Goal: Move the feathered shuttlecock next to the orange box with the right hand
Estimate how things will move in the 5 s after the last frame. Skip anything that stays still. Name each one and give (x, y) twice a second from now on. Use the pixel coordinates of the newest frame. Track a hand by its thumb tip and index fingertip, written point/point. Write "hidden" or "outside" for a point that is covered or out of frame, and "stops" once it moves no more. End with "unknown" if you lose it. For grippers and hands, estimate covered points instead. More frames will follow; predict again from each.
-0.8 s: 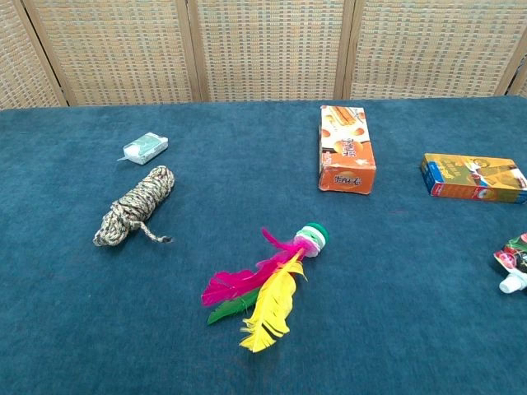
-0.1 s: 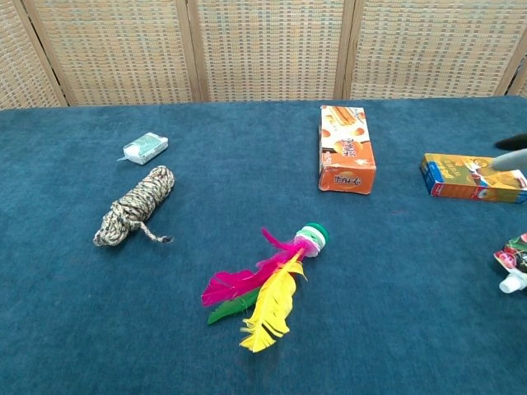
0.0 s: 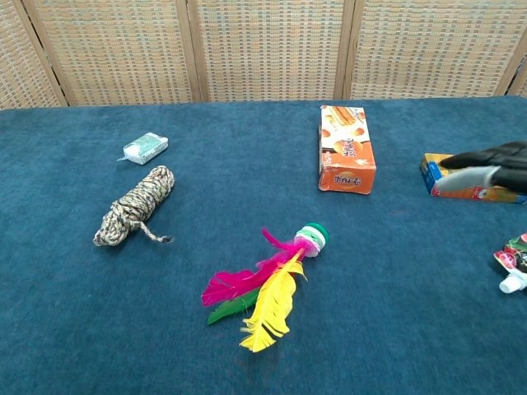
colorful feathered shuttlecock: (268, 282) (268, 282) (267, 282) (265, 282) (264, 279) (263, 271) (262, 250) (265, 203) (293, 171) (307, 172) (311, 171)
five-fingered robot hand: (525, 230)/(436, 186) (413, 318)/(324, 278) (335, 358)/(255, 325) (305, 334)/(246, 310) (274, 320)/(240, 306) (254, 296)/(239, 289) (241, 255)/(232, 246) (240, 183)/(234, 175) (278, 141)/(277, 135) (299, 124)/(288, 111) (380, 99)/(379, 53)

